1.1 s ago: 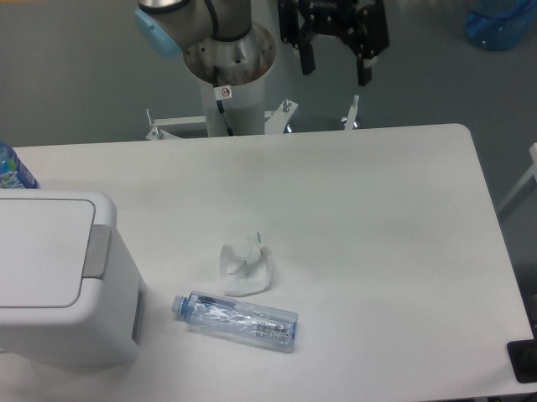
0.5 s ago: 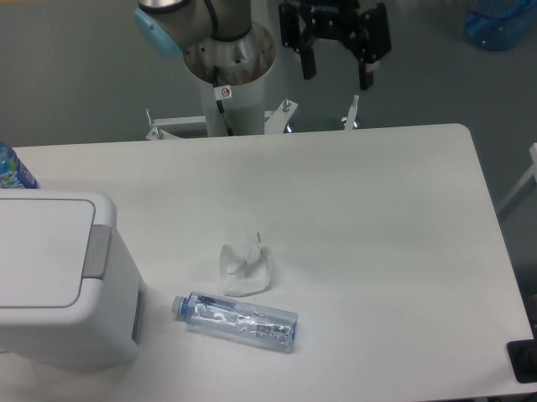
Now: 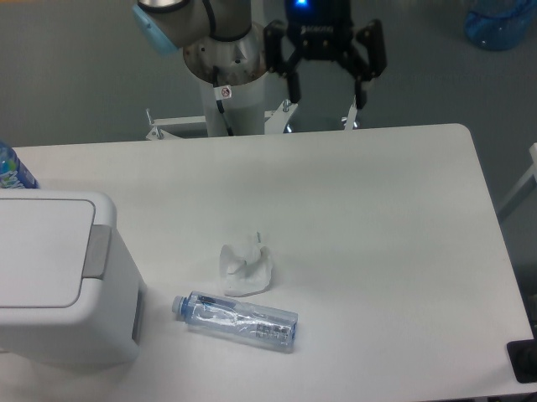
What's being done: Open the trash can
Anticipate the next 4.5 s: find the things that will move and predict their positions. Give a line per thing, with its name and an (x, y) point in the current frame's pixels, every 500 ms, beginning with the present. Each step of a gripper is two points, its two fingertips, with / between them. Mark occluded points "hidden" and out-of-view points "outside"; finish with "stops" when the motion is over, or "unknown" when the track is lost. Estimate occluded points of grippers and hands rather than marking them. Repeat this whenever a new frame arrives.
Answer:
gripper: (364, 102)/(303, 98) (315, 162)/(248, 167) (250, 206)/(182, 211) (204, 239)/(136, 238) (189, 249)/(121, 247) (174, 252)/(107, 249) (173, 255)/(106, 251) (173, 255)/(106, 252) (174, 256)/(107, 253) (198, 251)/(127, 247)

